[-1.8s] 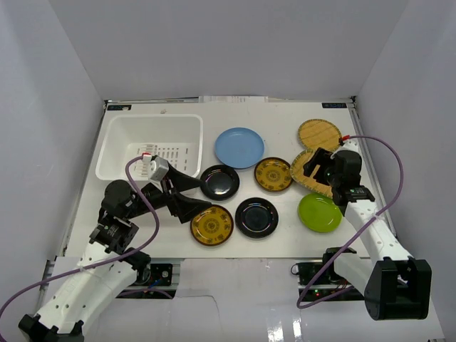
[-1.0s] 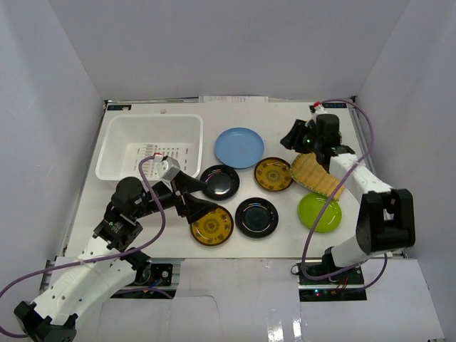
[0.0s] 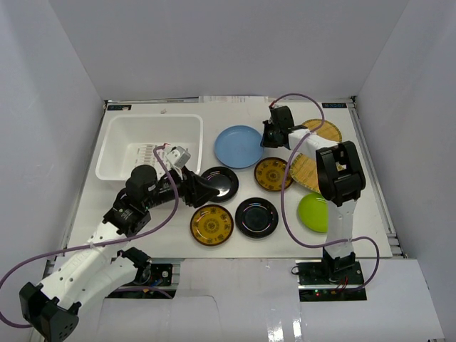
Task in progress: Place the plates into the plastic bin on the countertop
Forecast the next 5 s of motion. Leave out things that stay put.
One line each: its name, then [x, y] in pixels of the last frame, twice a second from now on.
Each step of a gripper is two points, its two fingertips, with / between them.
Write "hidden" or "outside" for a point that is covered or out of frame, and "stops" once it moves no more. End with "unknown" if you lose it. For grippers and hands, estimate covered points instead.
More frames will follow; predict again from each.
blue plate: [239, 147] [249, 133] [247, 143] [241, 142] [184, 133] [151, 140] [159, 157] [158, 156] [152, 150] stops
white plastic bin: [150, 153] [150, 153] [150, 153] [150, 153] [150, 153] [150, 153] [150, 153] [147, 152] [140, 146] stops
robot's left gripper: [211, 182]/[220, 191] [216, 149]/[229, 153] [216, 149]/[227, 150] [218, 143]/[218, 143] [138, 125]/[138, 125] [135, 160]/[135, 160] [132, 165]/[148, 151] [137, 133]/[153, 122] [164, 147]/[181, 141] [209, 170]/[219, 179] [219, 200]/[226, 216]
robot's right gripper: [263, 144]/[263, 144] [278, 123]/[278, 123] [272, 141]/[272, 141] [268, 143]/[276, 143] [266, 157]/[280, 155] [258, 167]/[271, 163] [211, 182]/[222, 174] [193, 184]/[195, 183] [181, 169]/[189, 166] [291, 149]/[305, 153] [341, 181]/[354, 195]

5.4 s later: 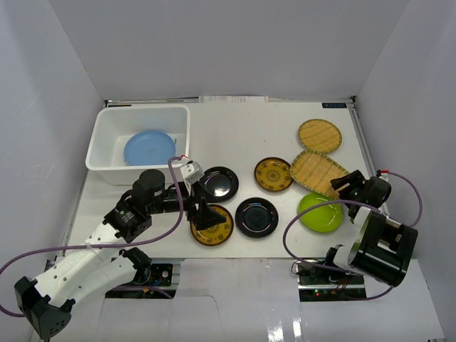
fan-shaped woven plate: [320, 174] [307, 171] [291, 167] [275, 164] [270, 161] [199, 130] [152, 123] [150, 138] [153, 143] stops
robot's left gripper: [218, 200]/[226, 218] [218, 198]/[228, 215] [225, 189]/[238, 200] [233, 175]/[249, 178] [237, 167]/[243, 168] [204, 145]/[204, 145] [127, 136]/[127, 136] [126, 144]/[126, 144] [121, 147]/[135, 131] [156, 121]/[174, 115] [210, 156]/[224, 160]
robot's right gripper: [333, 181]/[342, 193] [339, 177]/[340, 177] [346, 163]/[346, 163] [302, 159]/[302, 159] [294, 159]/[294, 159] [287, 161]/[291, 163] [280, 169]/[287, 171] [273, 169]/[282, 172] [276, 163]/[288, 169] [312, 146]/[321, 156] [325, 146]/[329, 157]

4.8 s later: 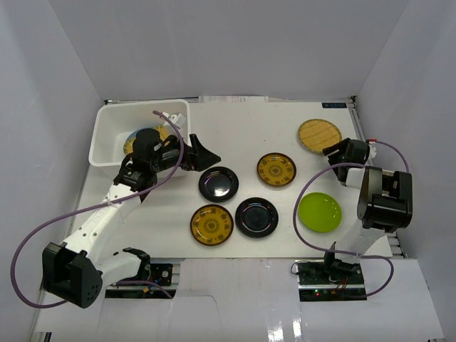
round woven plate: [320, 136] [313, 127] [289, 114] [240, 130] [172, 114] [153, 136] [152, 143] [155, 145] hidden [155, 145] [155, 145]
robot's left gripper: [205, 154]/[219, 157] [217, 152]/[230, 158] [232, 135]/[247, 138] [241, 136]/[242, 136] [165, 123]/[166, 122] [138, 143]/[140, 140] [131, 141]/[144, 126] [152, 125]/[165, 119] [190, 196]/[202, 195] [182, 239]/[196, 235] [190, 227]/[200, 224]
robot's right gripper: [325, 149]/[332, 162] [324, 142]/[324, 142] [297, 126]/[297, 127] [269, 145]/[269, 146] [266, 145]/[270, 150] [263, 159]/[273, 162] [261, 167]/[274, 169] [266, 190]/[276, 191] [266, 208]/[275, 208] [270, 212]/[270, 212] [273, 208]/[273, 208]

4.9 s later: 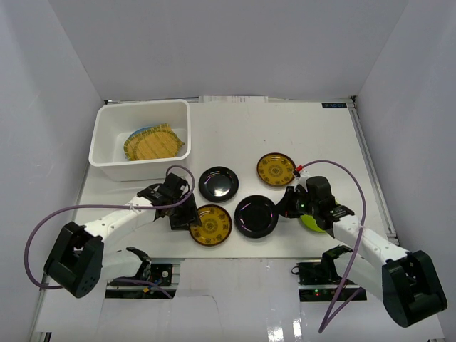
yellow patterned plate: [210, 225] [209, 193] [208, 160] [152, 129] [149, 141] [151, 147] [151, 148] hidden hidden hidden hidden
black plate: [256, 217] [256, 207] [255, 198] [250, 191] [226, 164] [182, 129] [157, 122] [153, 138] [152, 144] stops
robot's left gripper: [188, 228]/[201, 224] [197, 221]/[197, 221] [192, 171]/[192, 171] [135, 137]/[135, 137] [135, 149]/[135, 148] [125, 141]/[141, 125] [135, 86]/[154, 74] [154, 105]/[173, 97] [185, 142]/[199, 140] [202, 200]/[220, 199] [197, 197]/[215, 192]
robot's right gripper: [273, 209]/[273, 209] [271, 202]/[271, 202] [273, 185]/[273, 185] [271, 184]/[271, 184] [247, 158]/[247, 158] [199, 112]/[199, 112] [172, 119]/[172, 119] [159, 129]/[167, 127] [197, 130]/[200, 129] [309, 184]/[312, 185] [294, 183]/[302, 186]

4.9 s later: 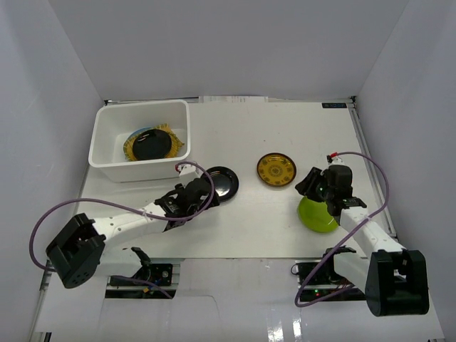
black plate: [219, 184] [219, 184] [226, 184] [229, 174] [179, 118] [155, 136] [151, 143] stops
yellow patterned plate: [276, 170] [276, 170] [276, 170] [276, 170] [276, 170] [272, 168] [270, 161] [206, 123] [170, 119] [157, 136] [149, 146]
robot's left gripper: [198, 199]/[217, 194] [199, 193]/[213, 187] [207, 188]/[207, 188] [207, 171]/[207, 171] [155, 121]/[155, 121] [132, 139]/[132, 139] [126, 148]/[136, 137] [144, 120]/[159, 109] [166, 81]/[184, 81] [168, 98]/[186, 95] [185, 104]/[201, 102]
robot's right gripper: [296, 186]/[303, 189] [287, 181]/[295, 184] [292, 175]/[301, 179] [287, 177]/[298, 182] [285, 172]/[294, 178] [287, 175]/[288, 175] [288, 165]/[288, 165] [229, 121]/[229, 121] [172, 118]/[172, 118] [155, 139]/[164, 135] [215, 130]/[216, 129]

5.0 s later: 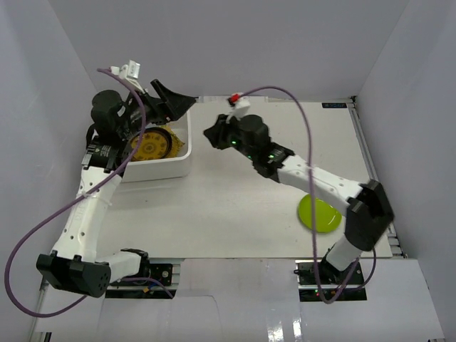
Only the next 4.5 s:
green plate: [320, 212] [320, 212] [320, 212] [321, 213] [256, 163] [193, 136] [152, 139] [150, 141] stops
robot's left gripper: [180, 103]/[196, 99] [264, 187]/[278, 190] [289, 206]/[304, 213] [304, 200]/[304, 200] [260, 182]/[260, 182] [142, 125]/[142, 125] [134, 144]/[134, 144] [126, 139]/[132, 132] [152, 119]/[168, 114] [190, 150]/[204, 160]
robot's right gripper: [205, 131]/[209, 130] [322, 153]/[324, 153] [320, 156]/[323, 156] [314, 162]/[318, 161] [316, 161]/[320, 161] [295, 165]/[300, 164] [282, 168]/[287, 167] [276, 162]/[286, 162] [295, 142]/[317, 141] [318, 143]/[344, 142]

